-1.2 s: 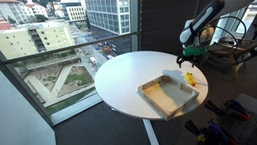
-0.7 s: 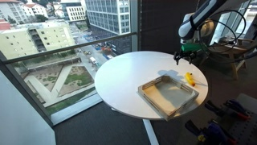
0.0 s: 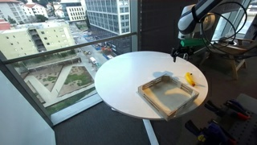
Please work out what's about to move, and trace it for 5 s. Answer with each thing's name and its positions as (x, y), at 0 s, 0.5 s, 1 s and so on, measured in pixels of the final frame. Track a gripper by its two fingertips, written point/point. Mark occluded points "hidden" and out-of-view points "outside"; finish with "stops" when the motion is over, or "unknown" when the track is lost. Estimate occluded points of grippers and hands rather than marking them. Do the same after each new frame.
gripper: (187, 61)/(175, 62) (186, 58)/(175, 60) (187, 56)/(175, 59) (188, 55)/(175, 57) (189, 52)/(176, 55) (191, 49)/(178, 52) (194, 46)/(180, 48) (195, 43)/(182, 46) (197, 42)/(185, 44) (200, 40)/(187, 43) (203, 39)/(190, 42)

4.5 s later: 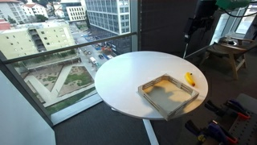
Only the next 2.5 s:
gripper: (200, 40)/(187, 43) (202, 39)/(190, 42) (204, 38)/(192, 42) (207, 37)/(194, 41) stops

